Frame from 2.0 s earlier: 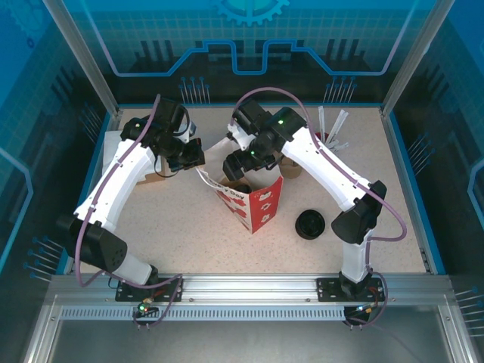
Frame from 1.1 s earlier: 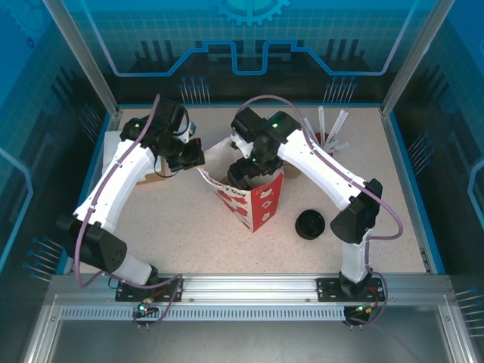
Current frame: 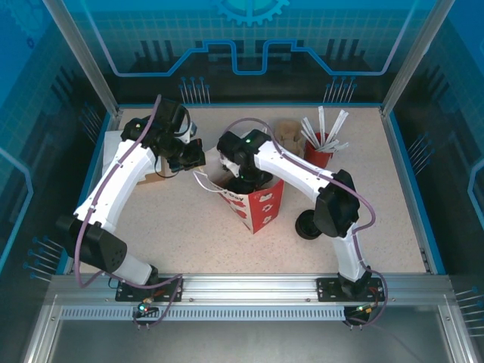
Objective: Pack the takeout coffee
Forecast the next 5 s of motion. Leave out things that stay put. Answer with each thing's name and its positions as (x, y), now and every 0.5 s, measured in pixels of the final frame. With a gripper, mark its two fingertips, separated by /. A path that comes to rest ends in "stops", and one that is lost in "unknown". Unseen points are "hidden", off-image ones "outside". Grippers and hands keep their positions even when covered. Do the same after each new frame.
green coffee cup with black lid: hidden hidden (250, 190) (247, 179) (248, 175) (251, 147) (252, 125) (247, 125) (244, 129) (249, 136) (250, 143)
robot's left gripper: (203, 164)/(203, 164) (203, 165)/(203, 165) (202, 165)/(202, 165) (201, 164)/(201, 164) (197, 164)/(206, 161) (176, 141)/(197, 139) (218, 138)/(237, 154) (234, 130)/(254, 150) (238, 129)/(251, 145) (240, 137)/(250, 155) (238, 141)/(246, 161)
robot's right gripper: (237, 203)/(258, 187) (240, 202)/(256, 190) (240, 196)/(256, 184) (232, 176)/(249, 166) (236, 168)/(253, 160) (247, 140)/(264, 135) (252, 114)/(267, 113) (249, 114)/(262, 114) (246, 114)/(258, 116) (259, 117)/(276, 121) (258, 134)/(275, 141)

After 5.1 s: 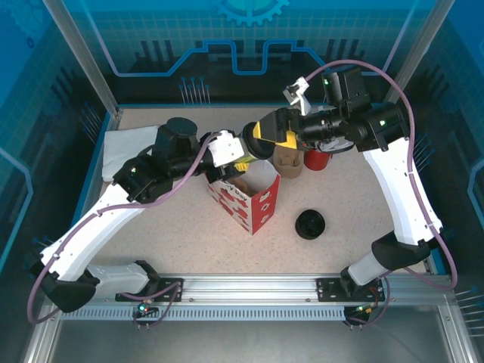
green coffee cup with black lid: (250, 144) (252, 146) (254, 149) (255, 151) (253, 153) (251, 158) (251, 168) (248, 172) (247, 179) (248, 184) (250, 190)
robot's left gripper: (240, 142)/(247, 162) (244, 141)/(250, 161) (245, 141)/(250, 161) (244, 140)/(250, 164) (215, 125)/(232, 160) (176, 128)/(200, 136) (193, 152)/(211, 152) (202, 157)/(213, 157) (207, 158)/(210, 158) stops
robot's right gripper: (256, 135)/(273, 142) (252, 137)/(272, 143) (249, 137)/(270, 146) (249, 141)/(267, 149) (254, 138)/(272, 143) (244, 155)/(266, 153) (244, 168)/(266, 161) (237, 175)/(259, 164) (234, 181)/(254, 168) (238, 187)/(256, 171) (243, 193)/(259, 177)

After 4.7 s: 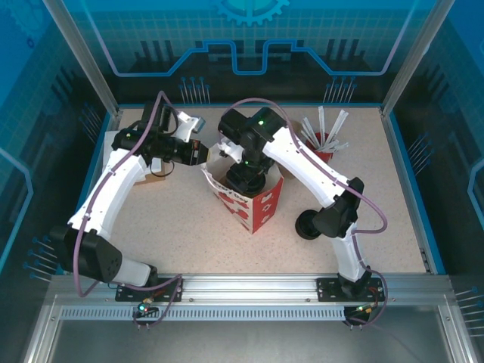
robot's left gripper: (209, 156)/(210, 156) (206, 157)/(207, 157) (202, 157)/(208, 158) stops
robot's right gripper: (239, 190)/(256, 174) (245, 197)/(262, 180) (249, 203)/(265, 187) (248, 206)/(264, 190) (249, 209)/(264, 193) (249, 212)/(264, 196) stops

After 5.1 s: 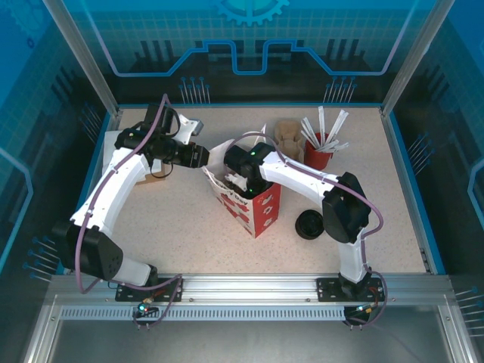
robot's left gripper: (200, 158)/(208, 160) (206, 160)/(210, 161) (207, 161)/(212, 162) (207, 162)/(211, 163) (206, 162)/(210, 163) (205, 162)/(209, 163) (198, 159)/(210, 161) (184, 151)/(203, 154) (176, 158)/(197, 161) stops
robot's right gripper: (248, 215)/(265, 197) (246, 212)/(265, 193) (241, 204)/(262, 186) (236, 189)/(258, 171) (234, 180)/(254, 167) (241, 165)/(259, 156) (299, 151)/(323, 147) (298, 144)/(314, 139) (299, 141)/(308, 136) (300, 135)/(307, 132) (304, 133)/(307, 132)

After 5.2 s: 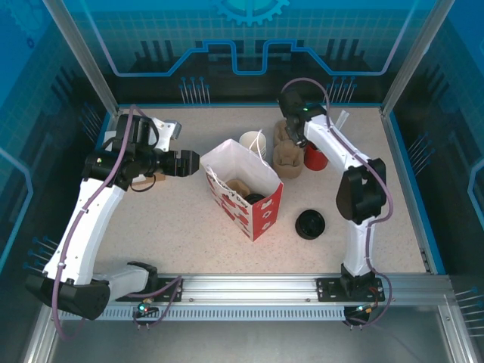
white wrapped straw: hidden (310, 140) (309, 142) (309, 142) (309, 142) (310, 142) (313, 136) (303, 137) (270, 153) (238, 169) hidden
robot's left gripper: (176, 158)/(197, 161) (176, 158)/(198, 161) (176, 159)/(198, 162) (176, 159)/(198, 162) (176, 159)/(198, 162) (176, 159)/(198, 162) (176, 158)/(199, 161) (172, 154)/(198, 154) (163, 152)/(191, 151) (160, 152)/(188, 150) (152, 153)/(180, 148)
robot's right gripper: (307, 133)/(309, 132) (316, 135)/(319, 134) (307, 137)/(318, 133) (297, 132)/(311, 127) (288, 133)/(299, 127) (299, 127)/(300, 126) (311, 107)/(313, 106) (314, 99)/(316, 98) (268, 136)/(269, 135) (232, 150)/(233, 148) (229, 141)/(239, 133)

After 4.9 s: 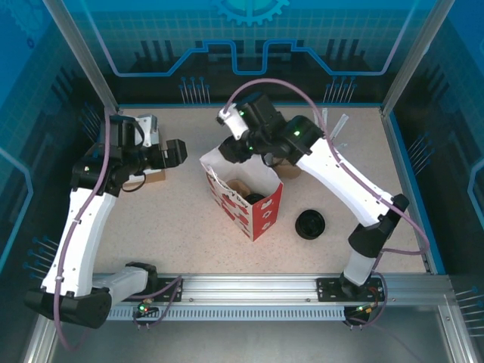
white paper napkin: (132, 154) (132, 154) (132, 154) (132, 154) (132, 154) (132, 154) (132, 154) (132, 152) (144, 150) (149, 160) (148, 160)
robot's left gripper: (154, 153)/(182, 149) (146, 159)/(168, 152) (144, 163)/(158, 162) (147, 159)/(158, 159) (150, 163)/(159, 163) (151, 165)/(159, 165) (155, 166)/(157, 166) (155, 165)/(155, 165) (148, 152)/(148, 152) (147, 168)/(166, 163) (136, 187)/(145, 168)
robot's right gripper: (224, 150)/(233, 142) (269, 124)/(292, 114) (292, 138)/(315, 134) (297, 143)/(321, 139) (298, 144)/(322, 141) (298, 144)/(322, 141) (298, 144)/(322, 142) (299, 144)/(322, 141) (292, 146)/(314, 142) stops

